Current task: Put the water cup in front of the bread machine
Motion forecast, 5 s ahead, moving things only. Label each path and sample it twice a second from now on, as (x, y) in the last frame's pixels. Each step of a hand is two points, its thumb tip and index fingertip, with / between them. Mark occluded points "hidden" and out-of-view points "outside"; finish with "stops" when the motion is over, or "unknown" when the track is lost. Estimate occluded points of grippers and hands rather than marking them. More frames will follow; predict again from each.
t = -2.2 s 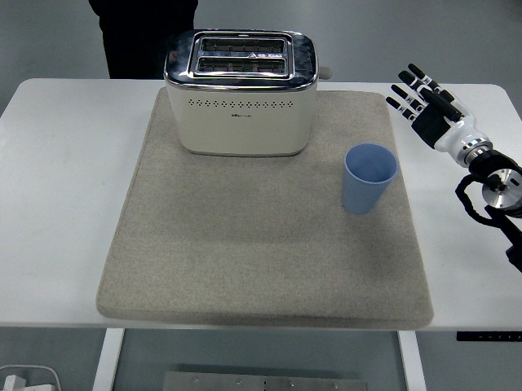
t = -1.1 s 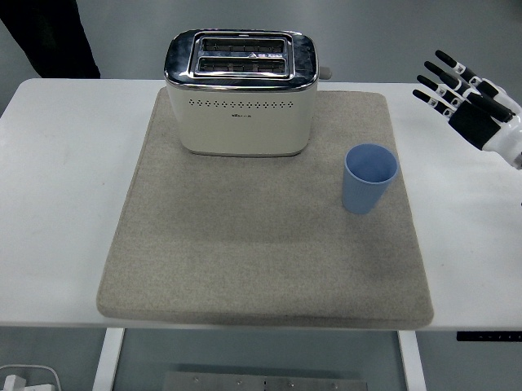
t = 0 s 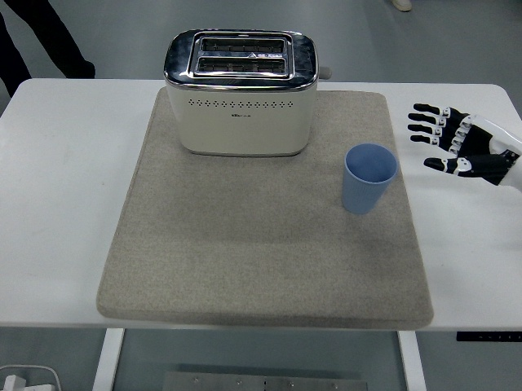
blue plastic cup: (369, 178) (369, 178) (369, 178) (368, 178) (366, 178) (363, 178) (355, 179) (344, 181) (341, 179) (336, 170) (305, 162)
black and white robot hand: (425, 162)/(414, 107) (412, 184)/(404, 127) (390, 197)/(384, 142) (376, 195)/(371, 140) (366, 195)/(361, 140) (359, 195)/(354, 140) (349, 196)/(344, 141) (339, 198)/(334, 144) (338, 193)/(331, 144) (332, 183)/(325, 134) (300, 175)/(295, 125)

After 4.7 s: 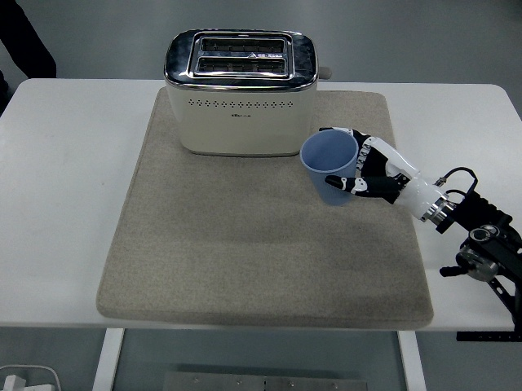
blue plastic cup: (330, 166) (285, 159) (241, 170) (236, 171) (243, 168) (241, 176) (241, 175) (242, 178) (242, 181) (242, 181) (248, 180)
black and white robot hand: (326, 179)/(320, 129) (280, 171)/(275, 122) (234, 183)/(230, 133) (227, 183)/(226, 135) (232, 179)/(234, 132) (229, 187)/(232, 141) (229, 187)/(234, 135) (228, 188)/(233, 132) (226, 190)/(231, 132) (227, 193)/(232, 136) (239, 191)/(243, 136)

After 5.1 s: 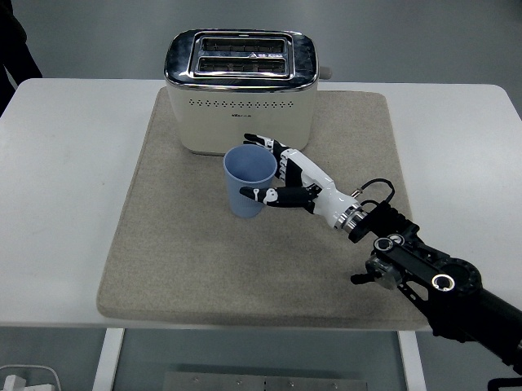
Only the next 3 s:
black and white robot hand: (241, 191)/(245, 136) (264, 183)/(269, 130) (284, 176)/(290, 125) (331, 133)/(343, 96) (377, 113)/(360, 80) (388, 98)/(372, 77) (397, 80)/(381, 59)

